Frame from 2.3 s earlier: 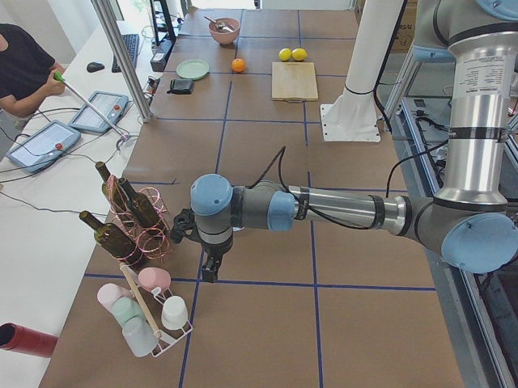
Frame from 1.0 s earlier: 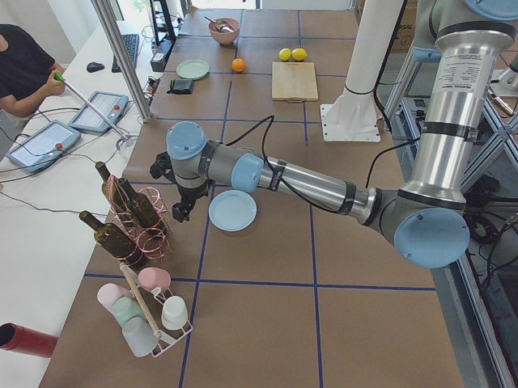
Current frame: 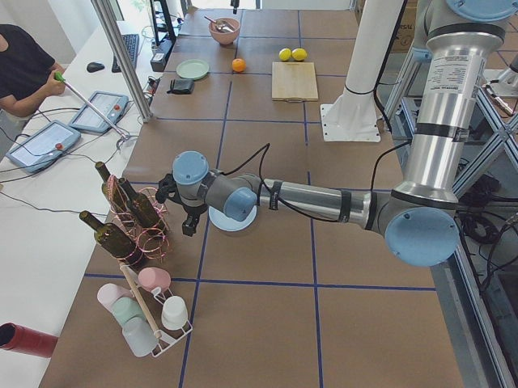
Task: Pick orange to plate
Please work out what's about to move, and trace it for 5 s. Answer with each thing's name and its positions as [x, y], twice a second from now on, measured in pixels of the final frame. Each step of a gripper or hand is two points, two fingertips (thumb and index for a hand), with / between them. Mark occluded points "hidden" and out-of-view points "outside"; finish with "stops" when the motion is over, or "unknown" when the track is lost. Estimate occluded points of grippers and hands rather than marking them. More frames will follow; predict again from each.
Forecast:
light blue plate: [232, 210] [232, 210] [232, 210] [232, 210] [232, 210] [232, 210] [232, 210] [232, 210] [232, 210] [232, 210] [229, 200]
human hand on the right: [55, 70]/[60, 75] [52, 73]/[54, 78] [51, 75]/[51, 80] stops
robot's left gripper: [195, 232]/[205, 208] [224, 236]/[228, 213] [234, 233]/[235, 213] [230, 236]/[231, 218] [227, 234]/[228, 219] [227, 232]/[229, 219] [229, 232]/[230, 218] [230, 231]/[231, 219] [230, 232]/[231, 221] [231, 233]/[232, 223] [232, 230]/[232, 228]

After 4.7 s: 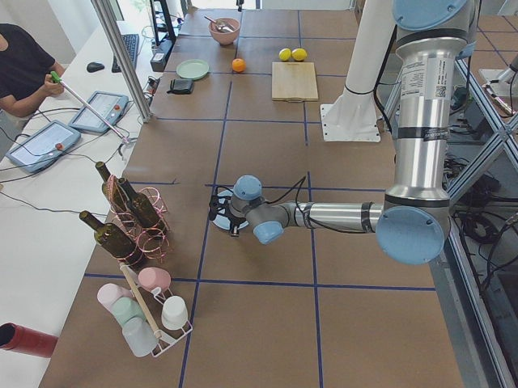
light blue plate: [232, 210] [228, 194] [223, 178] [219, 155] [214, 121] [221, 118] [228, 119] stops
robot's left gripper: [231, 233]/[232, 224] [233, 229]/[233, 228] [231, 214]/[231, 213] [212, 171]/[212, 170] [218, 134]/[218, 134] [232, 128]/[232, 127] [237, 133]/[237, 132] [235, 129]/[234, 126] [228, 135]/[225, 119] [216, 132]/[215, 115] [213, 135]/[213, 118]
robot's right gripper: [238, 11]/[236, 6] [238, 11]/[236, 6] [238, 11]/[236, 6] [237, 12]/[236, 7] [235, 23]/[237, 18] [235, 28]/[237, 23] [235, 29]/[237, 24] [235, 29]/[237, 24] [236, 34]/[237, 28] [236, 52]/[236, 43] [235, 60]/[235, 52]

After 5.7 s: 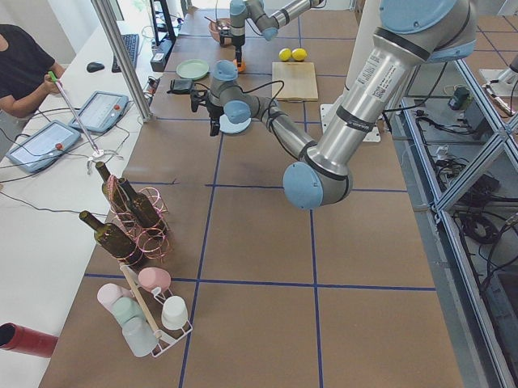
robot's left gripper: [212, 136]/[211, 119] [212, 136]/[212, 118] [212, 136]/[212, 118] [212, 136]/[212, 118] [208, 140]/[210, 122] [206, 151]/[213, 136] [204, 152]/[211, 134] [198, 151]/[204, 132] [193, 157]/[198, 138] [188, 169]/[197, 151] [183, 210]/[196, 190]
robot's right gripper: [238, 66]/[237, 57] [238, 69]/[237, 60] [237, 70]/[236, 61] [234, 68]/[234, 60] [231, 63]/[230, 56] [230, 79]/[231, 73] [230, 100]/[231, 93] [231, 114]/[231, 106] [226, 112]/[227, 102] [223, 85]/[223, 73] [226, 44]/[223, 34]

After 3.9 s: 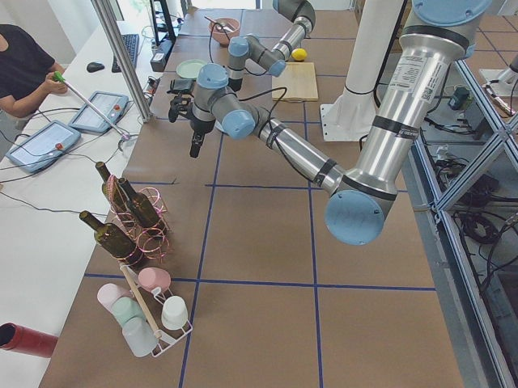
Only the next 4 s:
robot's left gripper: [193, 156]/[199, 137] [188, 167]/[197, 148] [182, 206]/[196, 186] [196, 232]/[206, 207] [208, 245]/[218, 219] [213, 252]/[223, 225] [222, 267]/[230, 239] [227, 282]/[232, 252] [229, 285]/[234, 255]
robot's right gripper: [227, 114]/[228, 104] [222, 90]/[223, 78] [226, 47]/[223, 37] [230, 23]/[226, 14] [238, 3]/outside outside stops

